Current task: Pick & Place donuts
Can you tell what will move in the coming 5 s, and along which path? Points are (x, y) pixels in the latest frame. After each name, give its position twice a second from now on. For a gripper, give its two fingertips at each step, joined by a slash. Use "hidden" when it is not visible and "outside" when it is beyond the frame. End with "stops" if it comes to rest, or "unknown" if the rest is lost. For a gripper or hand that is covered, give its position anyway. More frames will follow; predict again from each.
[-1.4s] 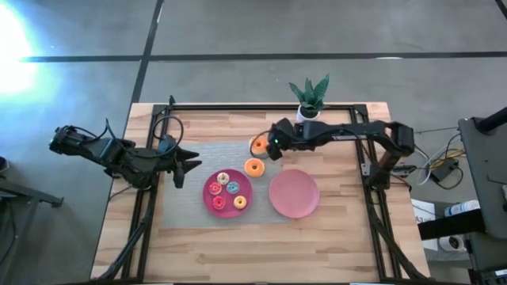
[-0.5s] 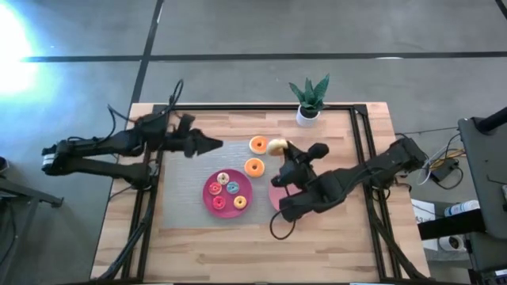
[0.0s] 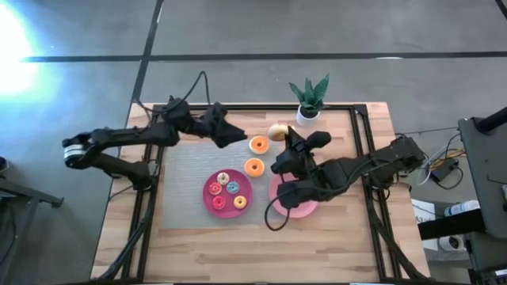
pink frosted donut: (278, 132) (275, 131) (271, 130) (276, 149) (292, 198) (276, 191) (273, 189) stops
robot's left gripper: (246, 136)/(244, 132) (262, 130)/(260, 126) (266, 127)/(264, 122) (248, 124)/(244, 125) (231, 140)/(232, 145) (249, 159)/(248, 167) (257, 167)/(254, 172) (258, 174)/(257, 179) (257, 186)/(255, 192) (263, 188)/(260, 195) (267, 181)/(265, 188)
robot's right gripper: (287, 128)/(288, 128) (287, 128)/(287, 127) (287, 123)/(287, 123) (280, 148)/(280, 148) (296, 197)/(296, 197) (280, 193)/(280, 193) (276, 191)/(276, 191) (275, 190)/(275, 190) stops

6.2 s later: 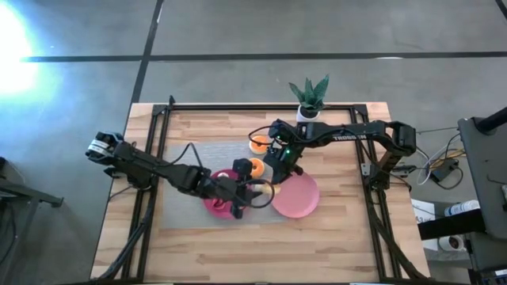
pink frosted donut: (268, 188) (268, 188) (268, 188) (268, 187) (269, 187) (268, 188) (266, 187) (267, 185) (273, 182) (277, 177) (283, 178)
robot's left gripper: (264, 183)/(262, 191) (263, 184)/(262, 192) (264, 182)/(263, 190) (265, 179)/(264, 190) (266, 182)/(265, 195) (267, 182)/(266, 191) (265, 187)/(265, 188) (263, 187)/(263, 188) (273, 174)/(273, 174) (279, 174)/(279, 174) (281, 173)/(282, 173)
robot's right gripper: (272, 188)/(272, 188) (272, 188)/(272, 188) (271, 187)/(272, 187) (271, 187)/(272, 187) (271, 187)/(272, 187) (270, 186)/(271, 186) (267, 185)/(272, 185) (283, 160)/(289, 157) (300, 170)/(305, 165) (307, 181)/(312, 176) (315, 180)/(319, 178)

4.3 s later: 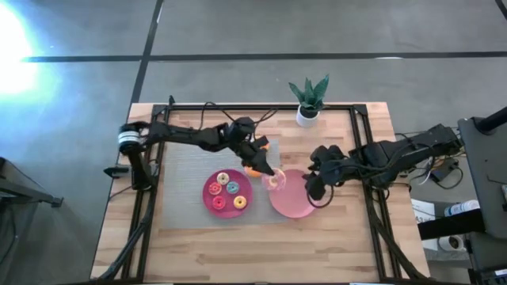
pink frosted donut: (274, 179) (282, 176) (286, 181) (287, 188) (287, 185) (285, 182) stops
robot's left gripper: (273, 175)/(274, 175) (282, 171)/(283, 170) (286, 177)/(287, 177) (285, 185)/(286, 186) (290, 180)/(291, 180) (280, 175)/(282, 176) (277, 171)/(282, 175) (266, 140)/(270, 148) (250, 135)/(253, 142) (249, 129)/(254, 132) (254, 143)/(259, 145)
robot's right gripper: (303, 176)/(308, 169) (313, 182)/(318, 180) (313, 177)/(317, 175) (313, 177)/(316, 175) (313, 177)/(316, 175) (313, 177)/(316, 175) (312, 179)/(315, 176) (312, 179)/(315, 177) (312, 182)/(316, 179) (311, 178)/(315, 176) (311, 176)/(315, 174)

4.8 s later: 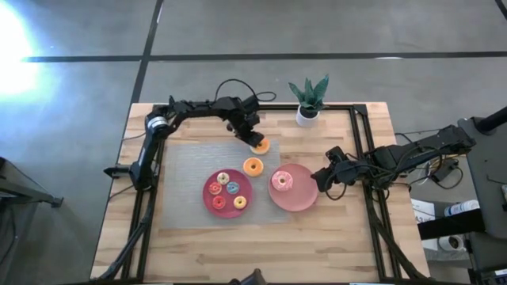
chocolate frosted donut: (260, 145) (263, 145) (265, 145) (265, 143) (273, 144) (275, 173) (280, 174) (284, 178) (293, 179) (301, 179) (305, 179)
robot's left gripper: (251, 143)/(255, 146) (258, 137)/(263, 139) (259, 139)/(264, 143) (259, 139)/(262, 141) (277, 144)/(277, 144) (273, 176)/(273, 176) (281, 174)/(281, 174) (284, 179)/(284, 179) (287, 167)/(290, 169) (258, 133)/(263, 138) (243, 144)/(248, 150)
robot's right gripper: (311, 177)/(315, 174) (311, 177)/(315, 175) (311, 177)/(315, 174) (311, 177)/(315, 175) (308, 175)/(312, 172) (294, 176)/(295, 167) (290, 181)/(290, 166) (289, 182)/(289, 171) (296, 180)/(296, 179) (306, 184)/(307, 184) (307, 179)/(308, 178)

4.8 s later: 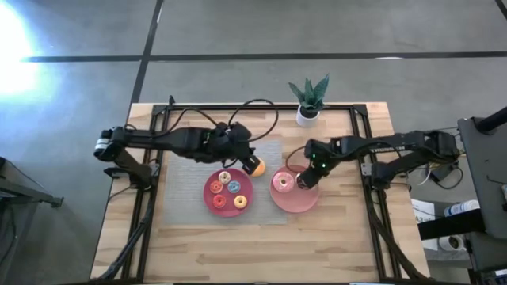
lavender frosted donut: (255, 166) (255, 167) (255, 167) (255, 167) (257, 167) (259, 167) (264, 163) (269, 168) (272, 172) (274, 174) (282, 180)
robot's left gripper: (249, 140)/(254, 146) (238, 149)/(243, 154) (245, 146)/(249, 151) (247, 158)/(251, 162) (254, 159)/(257, 163) (255, 163)/(259, 166) (260, 159)/(261, 159) (272, 167)/(272, 167) (273, 170)/(273, 170) (275, 169)/(275, 169) (278, 170)/(278, 171)
robot's right gripper: (309, 180)/(309, 180) (304, 176)/(310, 172) (304, 170)/(313, 163) (303, 167)/(313, 160) (304, 170)/(313, 163) (304, 170)/(313, 164) (297, 168)/(304, 161) (289, 160)/(292, 149) (284, 172)/(284, 158) (279, 180)/(277, 166) (283, 179)/(283, 178)

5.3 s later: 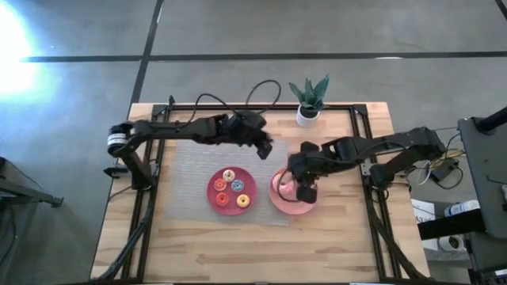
lavender frosted donut: (292, 185) (297, 200) (298, 200) (298, 198) (300, 192) stops
robot's left gripper: (272, 139)/(274, 143) (260, 133)/(263, 138) (258, 139)/(261, 145) (257, 139)/(260, 145) (240, 143)/(244, 149) (221, 162)/(223, 167) (211, 167)/(211, 171) (203, 165)/(203, 169) (203, 167)/(202, 171) (200, 153)/(200, 157) (199, 149)/(200, 152)
robot's right gripper: (294, 179)/(294, 178) (298, 197)/(298, 197) (298, 198)/(298, 198) (297, 191)/(301, 188) (295, 186)/(298, 177) (320, 171)/(321, 162) (328, 166)/(327, 157) (322, 170)/(322, 163) stops

